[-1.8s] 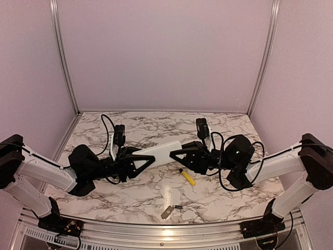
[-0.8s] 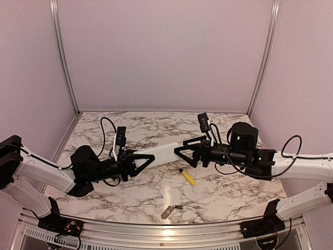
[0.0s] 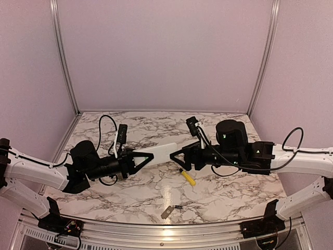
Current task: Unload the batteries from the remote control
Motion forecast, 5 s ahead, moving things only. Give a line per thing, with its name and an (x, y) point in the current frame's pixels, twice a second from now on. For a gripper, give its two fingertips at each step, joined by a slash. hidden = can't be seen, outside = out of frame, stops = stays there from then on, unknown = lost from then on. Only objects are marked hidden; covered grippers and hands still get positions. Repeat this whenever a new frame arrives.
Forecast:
robot's right gripper: (171, 156)/(183, 150) (170, 156)/(179, 151) (168, 155)/(175, 151) (168, 155)/(173, 152) (167, 156)/(174, 152) (168, 155)/(176, 151) (169, 155)/(177, 151) (167, 153)/(176, 149) (168, 155)/(178, 151) stops

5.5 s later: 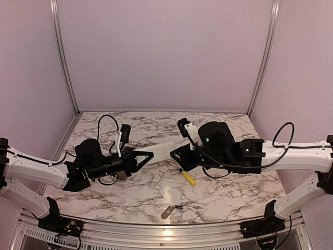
white remote control: (154, 154) (154, 155) (155, 155) (155, 155) (154, 153) (154, 155) (155, 155) (152, 153) (149, 152) stops
white battery cover: (170, 151) (171, 151) (171, 152) (171, 152) (170, 150) (171, 152) (171, 152) (168, 150) (164, 149) (162, 148) hidden
robot's left gripper: (151, 153)/(152, 154) (151, 153)/(152, 154) (152, 155)/(153, 156) (152, 154)/(153, 156) (151, 154)/(152, 155) (151, 154)/(153, 156) (151, 154)/(153, 156) (151, 153)/(152, 155) (147, 151)/(149, 152) stops
robot's right gripper: (171, 154)/(176, 152) (166, 154)/(180, 149) (167, 153)/(180, 147) (173, 151)/(177, 149) (171, 153)/(185, 146) (169, 152)/(183, 144) (168, 154)/(175, 149) (170, 152)/(173, 150) (164, 151)/(168, 149) (162, 153)/(163, 152) (178, 150)/(179, 150)

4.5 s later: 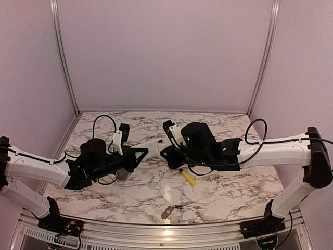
white remote control: (147, 151) (147, 151) (148, 151) (148, 153) (146, 158) (148, 167) (150, 176) (151, 182) (151, 185) (152, 187) (152, 189)
yellow-handled screwdriver: (186, 176) (186, 176) (186, 176) (186, 176) (186, 176) (186, 176) (186, 176) (186, 175) (186, 175) (185, 174) (184, 168)
robot's left gripper: (145, 150)/(147, 151) (146, 150)/(148, 151) (146, 150)/(148, 151) (147, 152)/(149, 153) (144, 158)/(146, 159) (149, 167)/(150, 167) (151, 175)/(152, 176) (153, 183)/(155, 183) (153, 186)/(154, 186) (149, 183)/(154, 183) (142, 180)/(153, 181)
robot's right gripper: (162, 153)/(163, 152) (178, 150)/(179, 150) (204, 164)/(205, 163) (208, 171)/(212, 170) (199, 173)/(213, 167) (192, 173)/(207, 166) (190, 172)/(203, 165) (189, 180)/(200, 174) (189, 184)/(195, 180) (190, 182)/(193, 180) (190, 176)/(192, 174)

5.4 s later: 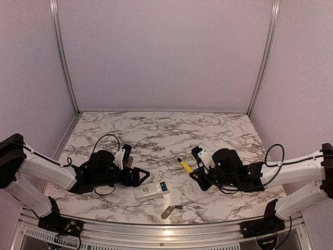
yellow-handled screwdriver: (183, 164) (174, 173) (166, 180) (163, 183) (163, 184) (161, 183) (161, 181) (162, 178) (162, 172) (162, 168) (161, 166)
robot's left gripper: (134, 171)/(149, 174) (143, 167)/(152, 177) (153, 170)/(154, 182) (156, 178)/(155, 182) (157, 177)/(155, 188) (159, 181)/(157, 185) (158, 181)/(158, 183) (157, 173)/(157, 175) (157, 167)/(156, 169) (158, 165)/(157, 168) (158, 164)/(157, 166)
robot's right gripper: (191, 174)/(193, 173) (182, 181)/(184, 179) (178, 191)/(179, 189) (176, 192)/(176, 190) (175, 193)/(176, 191) (173, 192)/(174, 190) (172, 193)/(174, 185) (172, 179)/(178, 163) (169, 172)/(172, 160) (161, 169)/(162, 162) (159, 168)/(160, 164)

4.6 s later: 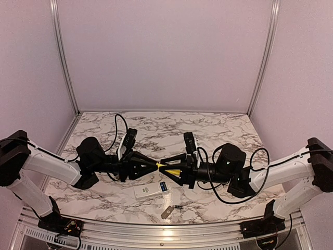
white remote control: (151, 190) (151, 190) (151, 190) (151, 190) (151, 190) (151, 190) (152, 190) (153, 190) (157, 189) (163, 189) (166, 188)
yellow-handled screwdriver: (162, 167) (161, 166) (161, 163) (169, 160) (176, 157) (184, 154) (191, 155) (197, 156) (201, 156) (205, 155) (207, 155)
robot's left gripper: (158, 165)/(157, 167) (158, 164)/(157, 166) (157, 162)/(157, 165) (152, 160)/(153, 172) (133, 168)/(143, 182) (135, 179)/(143, 195) (142, 182)/(150, 199) (146, 185)/(152, 197) (155, 185)/(160, 196) (161, 183)/(168, 201) (148, 174)/(158, 193)
robot's right gripper: (160, 169)/(161, 163) (159, 168)/(160, 164) (159, 165)/(159, 163) (165, 160)/(167, 159) (179, 155)/(181, 153) (184, 155)/(186, 153) (192, 156)/(193, 154) (197, 157)/(199, 155) (204, 156)/(205, 155) (208, 156)/(210, 155) (208, 156)/(210, 155)

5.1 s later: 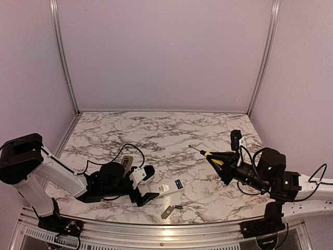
white remote control: (166, 188) (167, 188) (167, 188) (167, 189) (167, 188) (165, 187) (165, 185) (162, 188) (160, 192) stops
yellow-handled screwdriver: (207, 155) (207, 156) (206, 156) (206, 156) (204, 158) (203, 161) (197, 163) (191, 173) (186, 182) stops
robot's left gripper: (149, 175)/(158, 195) (154, 185)/(160, 203) (159, 182)/(165, 200) (160, 182)/(167, 199) (163, 185)/(167, 196) (161, 182)/(165, 193) (161, 180)/(165, 192) (158, 183)/(160, 196) (157, 187)/(158, 200) stops
robot's right gripper: (208, 156)/(210, 155) (207, 158)/(209, 156) (207, 158)/(209, 156) (206, 158)/(208, 157) (206, 159)/(208, 158) (203, 162)/(205, 161) (198, 164)/(201, 162) (192, 175)/(194, 173) (186, 184)/(188, 181) stops

